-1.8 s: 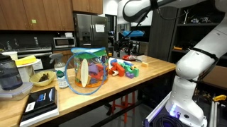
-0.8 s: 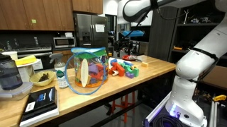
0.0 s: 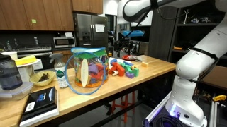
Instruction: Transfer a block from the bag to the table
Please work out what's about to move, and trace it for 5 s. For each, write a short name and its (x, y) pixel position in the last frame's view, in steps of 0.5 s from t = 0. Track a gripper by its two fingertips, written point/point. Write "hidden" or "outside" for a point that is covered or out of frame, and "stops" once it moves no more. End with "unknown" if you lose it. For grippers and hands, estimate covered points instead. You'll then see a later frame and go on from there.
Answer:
gripper: (128, 55)/(119, 57) (128, 55)/(119, 57) (128, 55)/(119, 57) (123, 49)/(114, 51) (113, 43)/(104, 44) (101, 40)/(93, 41) (91, 46)/(83, 47) (89, 53)/(81, 56) (91, 59)/(83, 61) (95, 64)/(87, 67) (98, 67)/(90, 70)

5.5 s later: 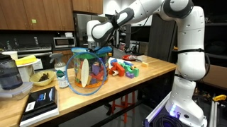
gripper: (100, 67)/(92, 71) (99, 68)/(94, 70) (98, 67)/(95, 68) (97, 60)/(97, 60) (98, 57)/(96, 58) (99, 57)/(94, 59) (99, 58)/(92, 61) (97, 62)/(90, 67) (96, 65)/(88, 69) (95, 68)/(87, 71) (96, 70)/(87, 73)

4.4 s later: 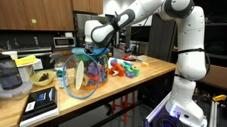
purple foam block: (92, 69) (92, 70) (92, 70) (91, 70) (91, 70) (91, 68) (91, 62) (91, 55) (90, 42) (95, 36) (102, 35)
gripper: (95, 67)/(87, 71) (95, 69)/(87, 72) (97, 71)/(88, 74) (97, 71)/(88, 73) (95, 71)/(88, 73) (95, 72)/(88, 73) (96, 70)/(90, 72) (98, 56)/(93, 58) (97, 42)/(92, 44) (102, 36)/(96, 37) (109, 34)/(103, 35)

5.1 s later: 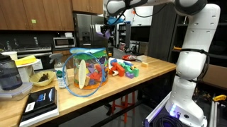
purple foam block: (104, 35) (104, 43) (105, 51) (111, 58) (116, 61) stops
gripper: (110, 35)/(105, 37) (110, 43)/(105, 45) (112, 51)/(107, 54) (118, 58)/(113, 62) (123, 62)/(119, 65) stops

